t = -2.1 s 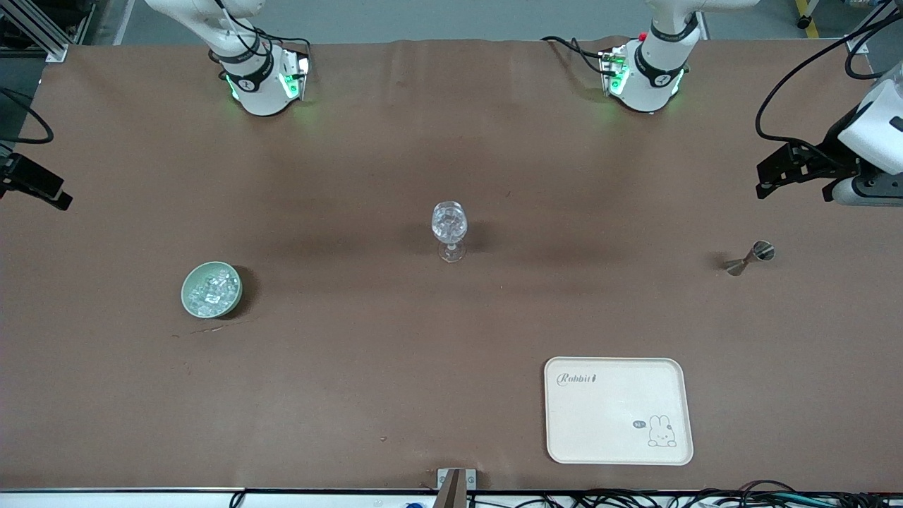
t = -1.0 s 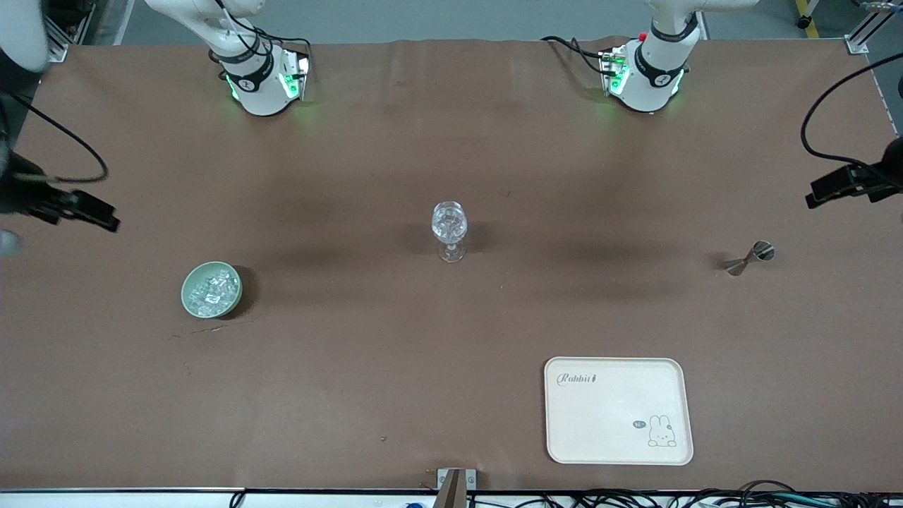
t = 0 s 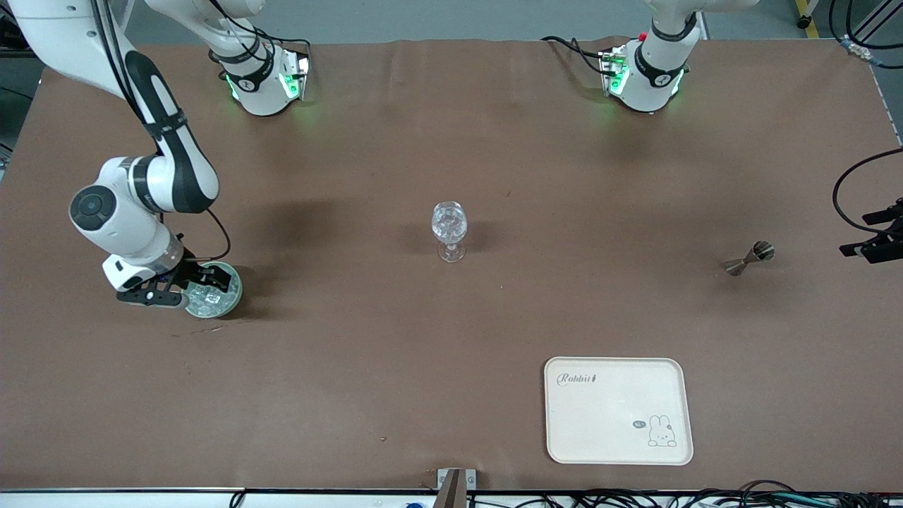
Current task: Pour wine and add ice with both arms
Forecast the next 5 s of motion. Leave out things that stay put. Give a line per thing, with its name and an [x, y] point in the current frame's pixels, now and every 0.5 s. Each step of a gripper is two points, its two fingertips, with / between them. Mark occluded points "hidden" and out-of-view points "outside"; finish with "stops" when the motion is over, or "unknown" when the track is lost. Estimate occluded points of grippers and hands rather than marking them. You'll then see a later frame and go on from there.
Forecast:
steel jigger: [751, 258] [751, 258] [751, 258] [751, 258] [751, 258] [751, 258] [750, 257] [752, 251] [762, 248] [747, 237] [705, 233]
clear ice cube: [222, 285] [222, 285] [222, 285] [222, 285] [221, 284] [206, 280] [150, 274] [76, 249] [48, 215] [61, 208] [64, 206]
robot's left gripper: [842, 252]/[862, 223] [837, 272]/[838, 239] [799, 276]/[793, 241] [765, 274]/[756, 239] [746, 273]/[737, 244] [748, 271]/[738, 245] [741, 266]/[737, 255] [741, 259]/[738, 251] [755, 256]/[752, 248] [737, 245]/[735, 236] [696, 241]/[695, 231]
robot's right gripper: [185, 285]/[223, 288] [193, 282]/[226, 283] [203, 281]/[230, 282] [210, 282]/[224, 283] [210, 282]/[219, 282] [196, 281]/[205, 281] [133, 281]/[145, 282] [51, 246]/[66, 248] [31, 215]/[46, 217] [48, 205]/[61, 207] [47, 205]/[60, 207]

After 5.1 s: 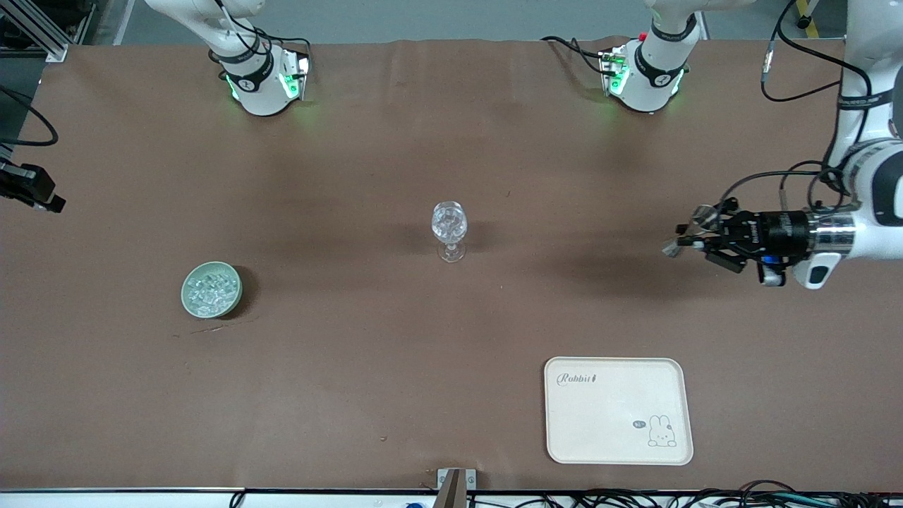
steel jigger: [690, 233] [607, 229] [543, 221] [505, 216] [479, 219] [470, 219] [467, 220] [469, 222] [472, 223] stops
robot's left gripper: [679, 241]/[678, 230] [593, 238]/[593, 228] [531, 233]/[533, 224] [499, 227]/[501, 218] [482, 234]/[485, 225] [476, 233]/[480, 225] [474, 237]/[478, 229] [470, 233]/[474, 226] stops

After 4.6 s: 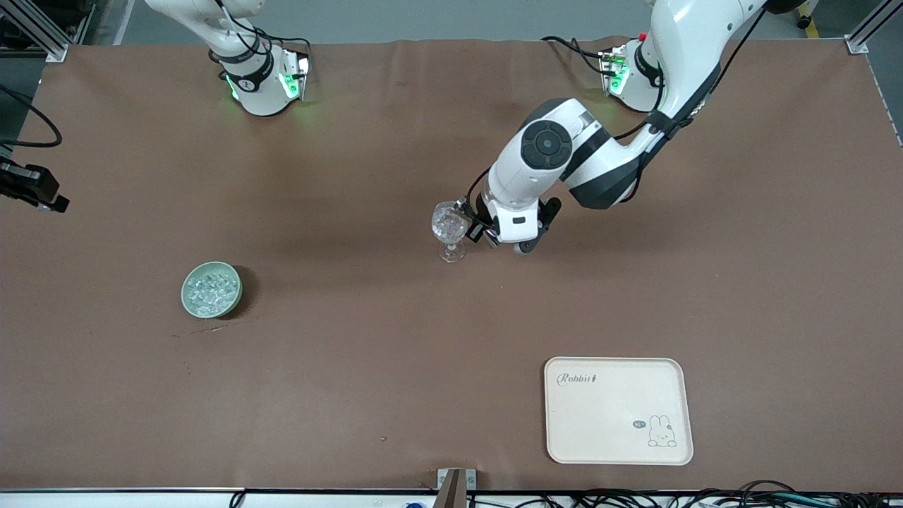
steel jigger: [476, 223] [480, 224] [484, 226] [502, 234] [521, 243] [561, 252] [642, 261] [724, 271] [730, 276] [692, 318] [664, 382]
clear ice cube: [68, 206] [68, 206] [68, 206] [99, 204] [132, 202] [195, 202] [317, 206] [438, 210] [458, 213] [460, 217] [451, 224]
robot's left gripper: [474, 230]/[479, 223] [474, 229]/[479, 222] [481, 232]/[486, 224] [475, 229]/[479, 221] [487, 229]/[491, 220] [565, 280]/[565, 269] [663, 279]/[662, 268] [718, 283]/[716, 273] [724, 273]/[722, 265] [681, 329]/[678, 319] [657, 395]/[652, 386]
robot's right gripper: [51, 205]/[64, 206] [51, 205]/[65, 206] [51, 205]/[65, 206] [51, 205]/[65, 206] [62, 203]/[75, 205] [196, 190]/[208, 193] [351, 191]/[362, 196] [421, 206]/[430, 211] [434, 209]/[442, 214] [435, 214]/[443, 219] [433, 212]/[448, 221]

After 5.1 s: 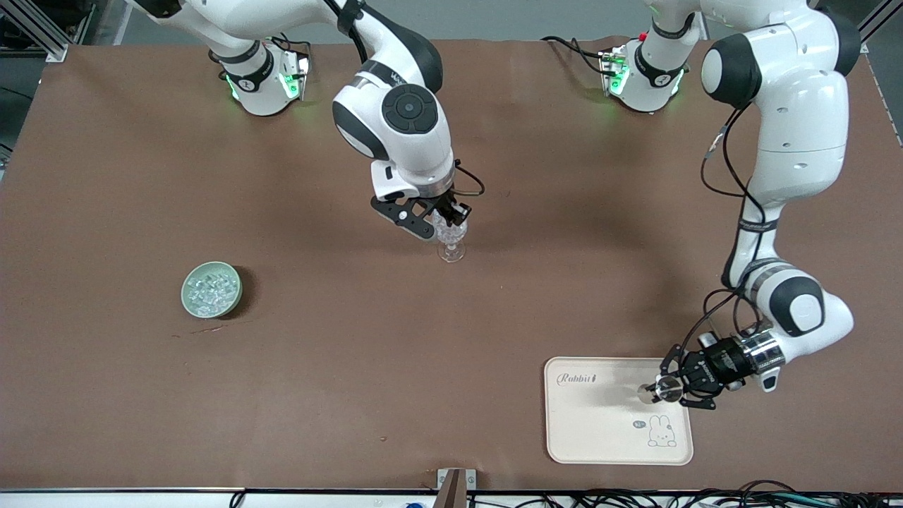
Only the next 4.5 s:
steel jigger: [660, 391] [628, 410] stops
robot's left gripper: [654, 401]/[649, 391] [623, 420]/[617, 412] [632, 431]/[615, 411] [661, 413]/[635, 374] [694, 337]/[695, 303] [737, 311]/[765, 291] [756, 311]/[797, 295] [782, 248]/[839, 244] [760, 208]/[819, 208] [758, 209]/[816, 209]
robot's right gripper: [432, 211]/[449, 222] [427, 210]/[453, 224] [352, 204]/[396, 226] [157, 215]/[210, 238] [16, 196]/[78, 209] [18, 186]/[78, 195] stops

